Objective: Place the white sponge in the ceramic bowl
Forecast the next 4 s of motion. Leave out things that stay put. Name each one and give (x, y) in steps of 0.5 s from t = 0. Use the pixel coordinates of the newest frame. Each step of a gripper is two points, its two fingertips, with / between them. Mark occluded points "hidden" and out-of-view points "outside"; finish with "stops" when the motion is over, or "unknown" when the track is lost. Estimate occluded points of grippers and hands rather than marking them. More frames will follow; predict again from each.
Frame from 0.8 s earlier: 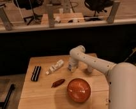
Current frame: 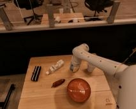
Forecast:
white and blue sponge: (73, 67) (74, 69) (75, 70) (76, 74) (77, 76) (77, 79) (77, 81) (77, 82) (77, 83)
robot's right gripper: (72, 69)/(72, 68) (74, 70)/(73, 68) (75, 72)/(74, 70) (76, 75)/(76, 74) (77, 78)/(76, 77) (77, 80)/(76, 79) (77, 83)/(76, 81) (79, 87)/(74, 78) (80, 90)/(74, 77)

